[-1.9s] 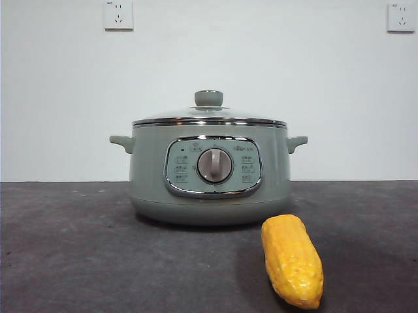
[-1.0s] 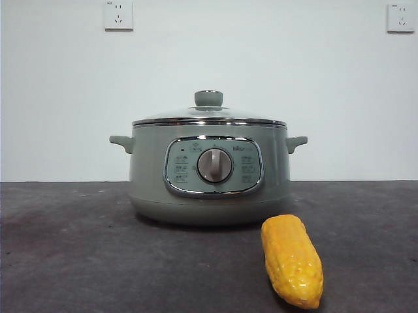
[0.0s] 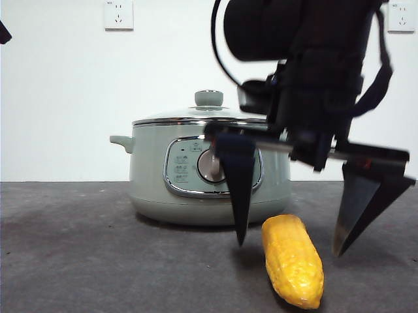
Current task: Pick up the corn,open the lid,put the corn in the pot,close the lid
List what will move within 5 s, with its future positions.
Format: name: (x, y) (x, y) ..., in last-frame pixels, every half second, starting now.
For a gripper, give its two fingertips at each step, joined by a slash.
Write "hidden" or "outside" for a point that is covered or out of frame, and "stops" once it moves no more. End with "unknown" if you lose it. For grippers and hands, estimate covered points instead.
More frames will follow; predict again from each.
yellow corn cob: (292, 261) (313, 259) (372, 97) (397, 30) (395, 26) (394, 25) (365, 11) (263, 30) (211, 124) hidden hidden
glass pot lid with knob: (209, 113) (209, 113) (209, 113) (209, 113) (209, 113) (209, 113) (207, 85) (139, 49) (80, 56) (72, 55) (91, 54)
left gripper: outside outside (99, 40)/(103, 2) (179, 67)/(212, 52) (186, 95)/(227, 84) (195, 104)/(224, 100) (195, 71)/(219, 68) (132, 33)/(154, 33) (73, 41)/(96, 42) (64, 41)/(87, 41) (83, 40)/(106, 39)
right gripper: (240, 246)/(337, 256) (278, 269)/(322, 255) (340, 119)/(374, 108) (414, 44)/(417, 42) (410, 39)/(417, 38) (407, 37)/(417, 36) (340, 17)/(365, 28) (239, 41)/(284, 32) (197, 138)/(217, 138) (189, 164)/(219, 165) (170, 143)/(223, 145)

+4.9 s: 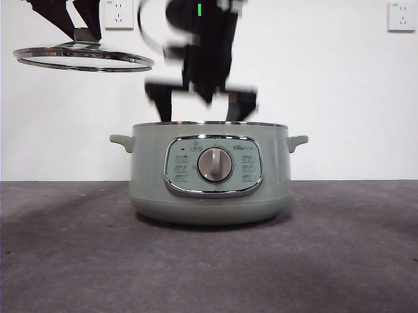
glass pot lid with knob: (84, 55) (142, 50) (195, 65) (208, 87) (205, 89) (208, 110) (210, 113) stops
left gripper: (76, 40)/(99, 40) (132, 34)/(156, 33) (181, 48)/(208, 45) (194, 69)/(223, 67) (191, 71)/(220, 69) (195, 96)/(222, 94) (196, 101)/(223, 96) (188, 78)/(226, 66) (184, 64)/(229, 48) outside outside

